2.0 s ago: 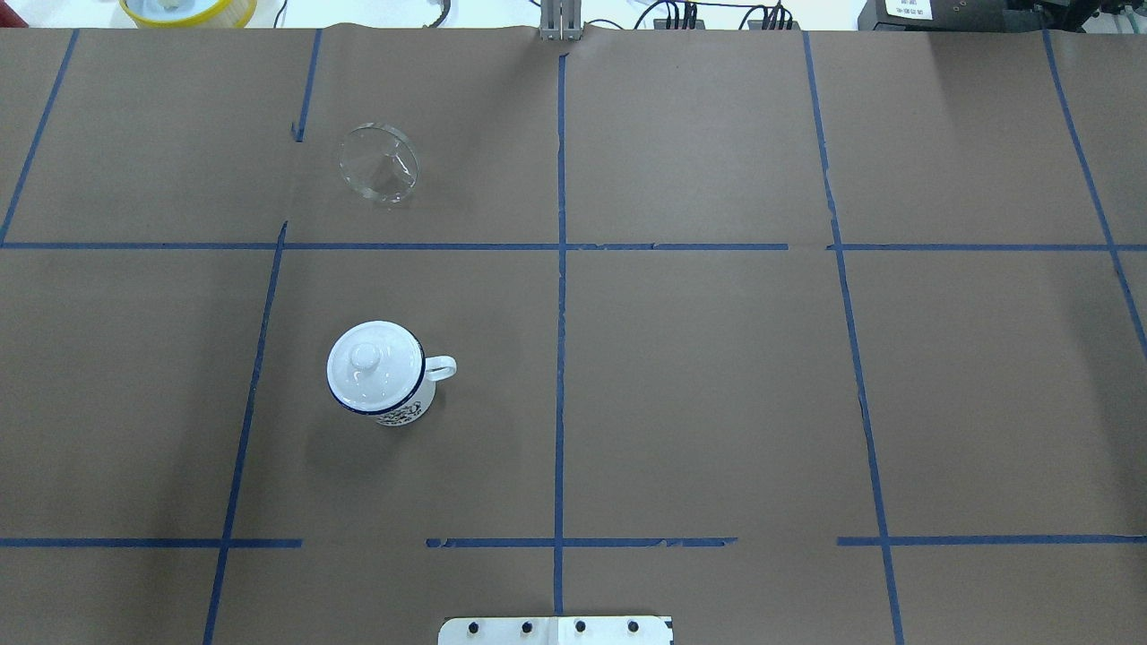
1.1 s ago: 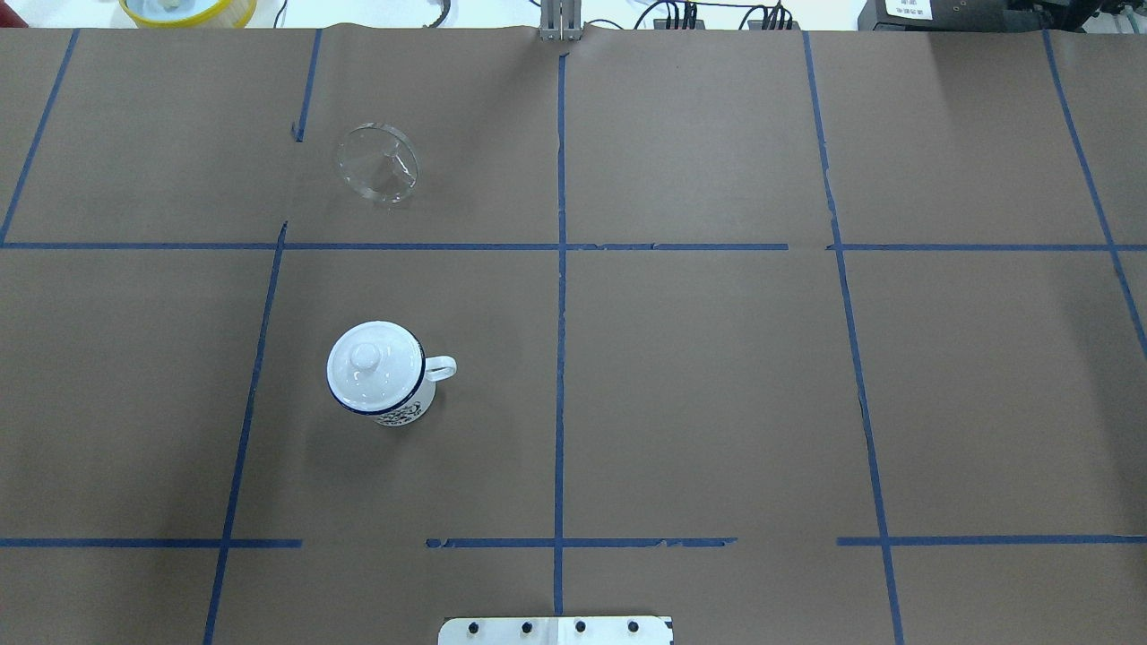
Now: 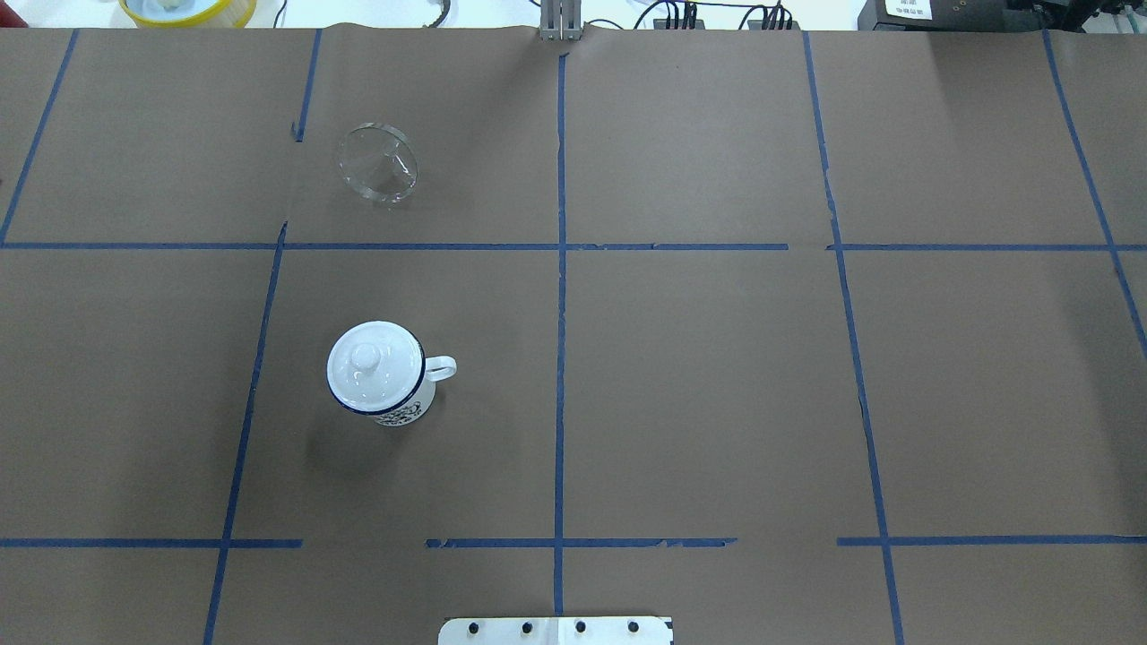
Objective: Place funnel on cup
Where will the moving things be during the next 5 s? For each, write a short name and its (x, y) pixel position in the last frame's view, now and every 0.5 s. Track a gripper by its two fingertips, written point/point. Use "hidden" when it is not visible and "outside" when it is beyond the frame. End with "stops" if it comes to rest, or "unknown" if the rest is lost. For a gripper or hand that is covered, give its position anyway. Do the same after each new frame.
white round lid: (375, 366) (375, 366) (375, 366) (375, 366) (375, 366) (375, 366) (332, 356) (290, 348) (285, 375) (280, 401) (280, 415)
robot's left gripper: outside (144, 248)/(214, 250) (293, 307)/(368, 296) (334, 350)/(409, 339) (337, 360)/(410, 350) (346, 364)/(393, 357) (343, 358)/(374, 354) (262, 343)/(294, 343) (201, 377)/(229, 380) (237, 402)/(264, 404) (258, 413)/(284, 415)

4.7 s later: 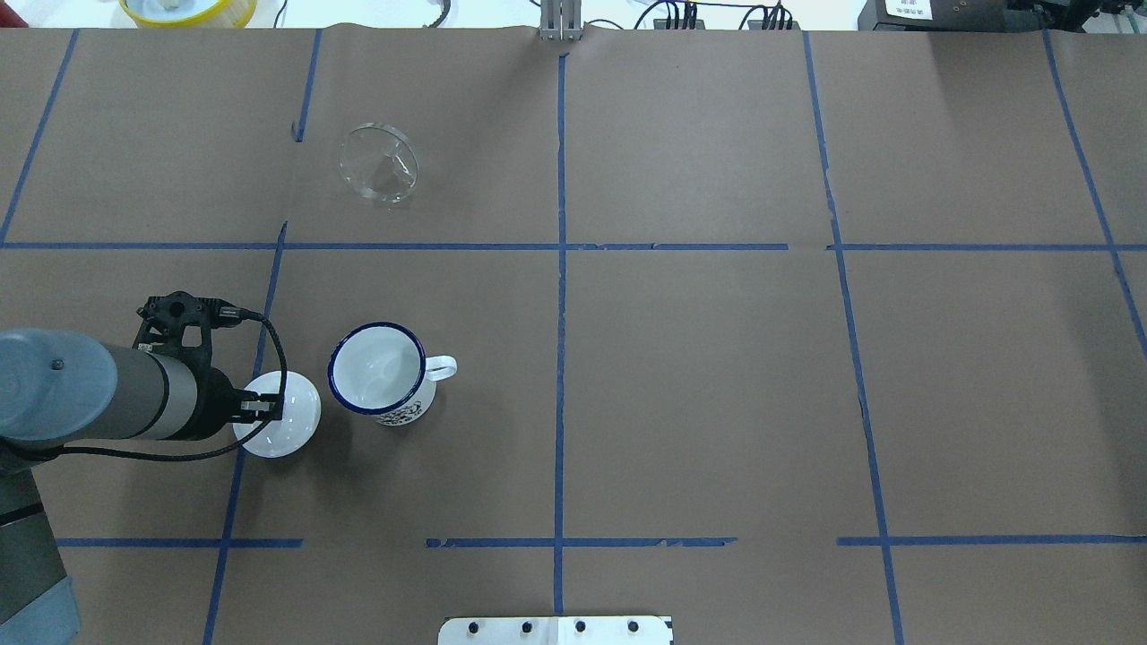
clear glass funnel: (380, 163) (380, 163) (380, 163) (380, 163) (380, 163) (380, 163) (380, 163) (381, 163) (382, 158) (382, 146) (355, 162)
robot's left gripper: (253, 409)/(280, 411) (257, 413)/(286, 415) (237, 363)/(302, 360) (290, 248)/(349, 205) (349, 210)/(386, 153) (374, 184)/(398, 124) (364, 153)/(383, 93) (366, 154)/(382, 107) (379, 129)/(382, 120) (393, 99)/(396, 92) (379, 113)/(384, 107)

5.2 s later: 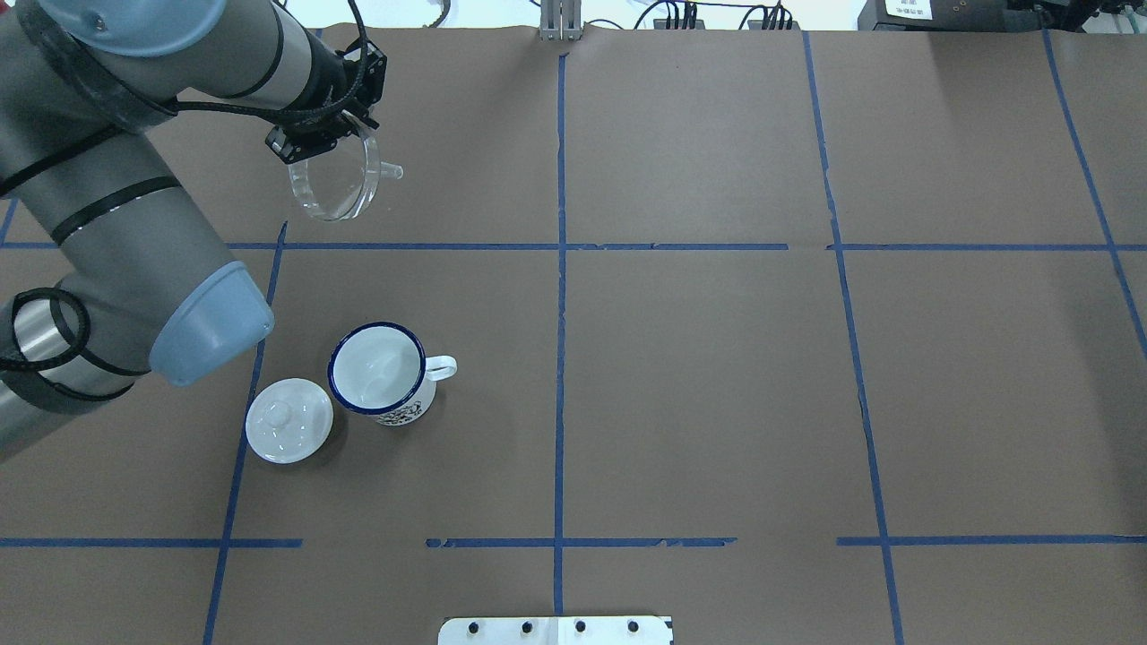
clear glass funnel: (339, 176) (318, 272) (346, 318) (369, 350) (373, 362) stops
robot's left gripper: (365, 132)/(371, 125) (347, 240)/(356, 237) (375, 310)/(384, 308) (398, 329)/(406, 327) (400, 344)/(413, 341) (377, 346)/(433, 335) (248, 247)/(333, 248) outside/(40, 183) outside outside outside

